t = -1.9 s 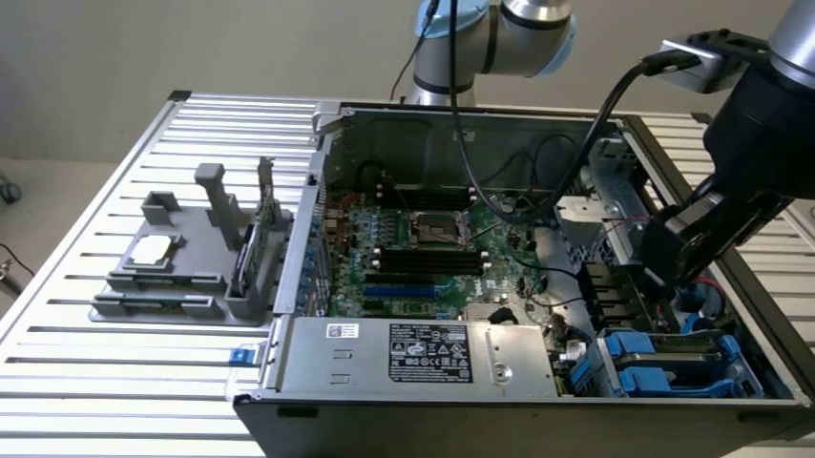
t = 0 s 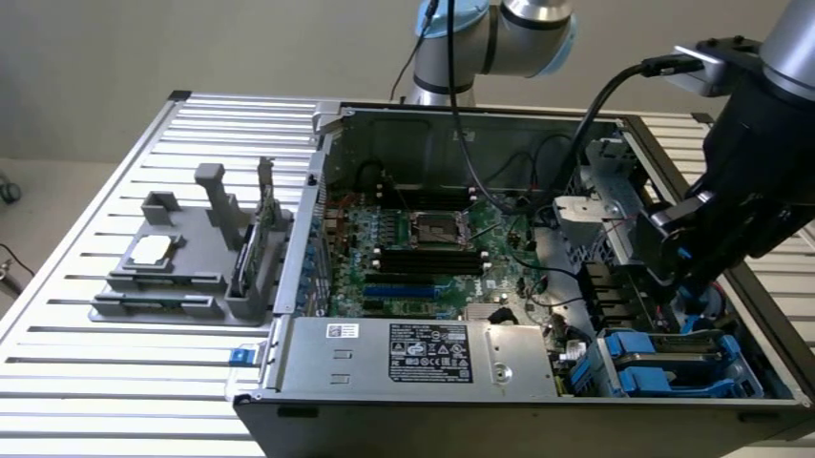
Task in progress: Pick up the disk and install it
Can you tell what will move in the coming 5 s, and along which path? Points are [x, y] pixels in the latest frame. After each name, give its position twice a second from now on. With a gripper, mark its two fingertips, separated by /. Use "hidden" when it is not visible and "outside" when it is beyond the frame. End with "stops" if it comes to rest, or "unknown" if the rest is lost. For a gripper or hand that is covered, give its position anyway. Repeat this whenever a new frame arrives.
gripper: [679, 294]/[649, 302] [681, 296]/[649, 303] [682, 299]/[649, 304] [683, 302]/[648, 305] [683, 305]/[647, 306] [683, 309]/[646, 307] [682, 312]/[644, 308] [680, 316]/[642, 309] [680, 318]/[641, 309] [683, 316]/[643, 306] [693, 305]/[652, 294]

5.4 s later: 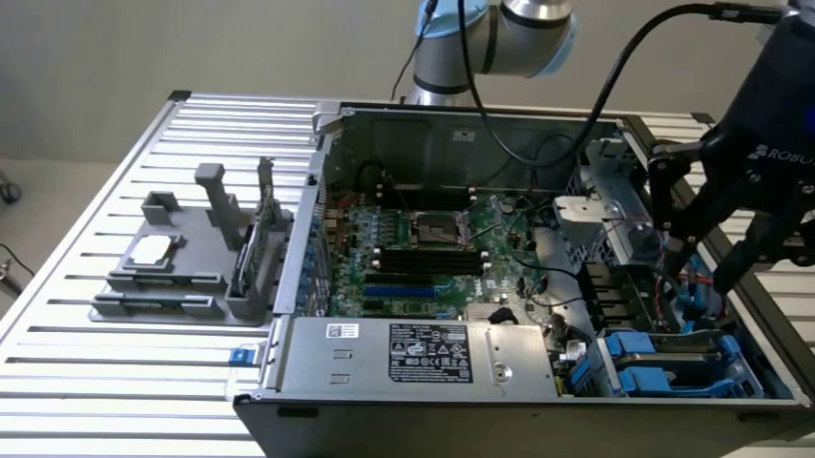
gripper: [705, 294]/[662, 282] [710, 291]/[667, 278] [716, 292]/[673, 278] [717, 296]/[674, 282] [711, 302]/[669, 286] [724, 303]/[682, 286] [743, 304]/[700, 287] [743, 309]/[701, 292] [738, 315]/[697, 297] [730, 321]/[691, 302] [727, 325]/[688, 306]

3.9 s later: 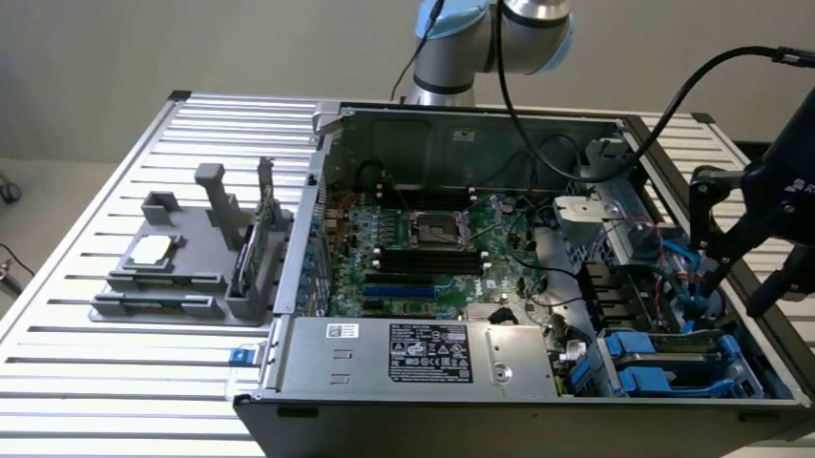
gripper: [739, 314]/[698, 296] [732, 320]/[692, 301] [727, 325]/[688, 306] [725, 328]/[686, 308] [725, 329]/[687, 308] [726, 329]/[688, 308] [734, 328]/[696, 306] [735, 329]/[697, 306] stops

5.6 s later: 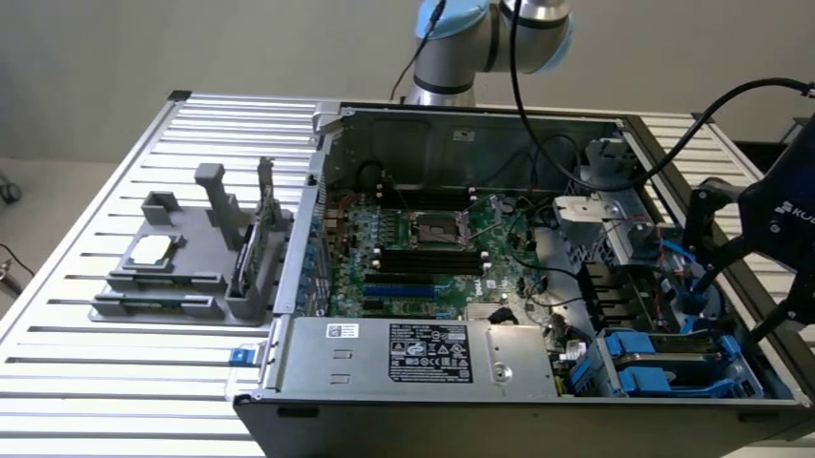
gripper: [743, 339]/[687, 301] [730, 334]/[694, 310] [724, 335]/[697, 316] [721, 336]/[695, 316] [720, 342]/[695, 322] [721, 348]/[696, 327] [717, 345]/[694, 323] [718, 347]/[694, 325] [715, 346]/[693, 323] [714, 346]/[693, 323] [717, 352]/[695, 328]

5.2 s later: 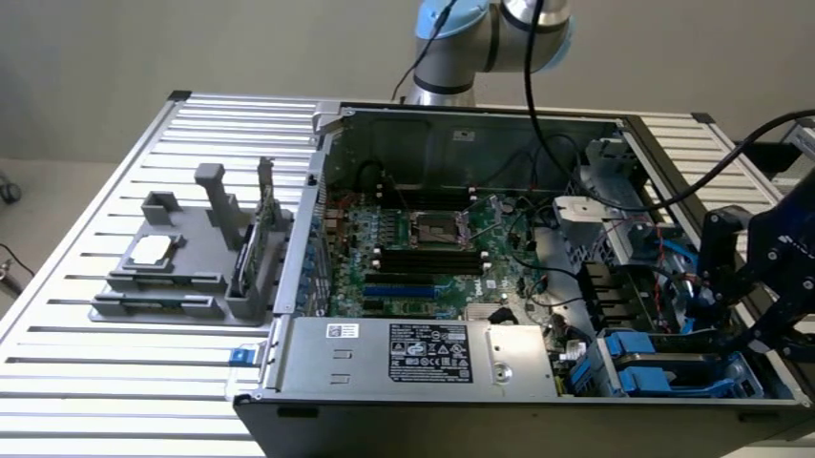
gripper: [717, 353]/[696, 330] [711, 346]/[691, 322] [712, 348]/[693, 324] [713, 350]/[695, 328] [708, 344]/[701, 336] [704, 343]/[699, 336] [704, 341]/[699, 334] [707, 335]/[702, 328] [707, 335]/[702, 328] [703, 335]/[698, 328] [689, 335]/[685, 327]

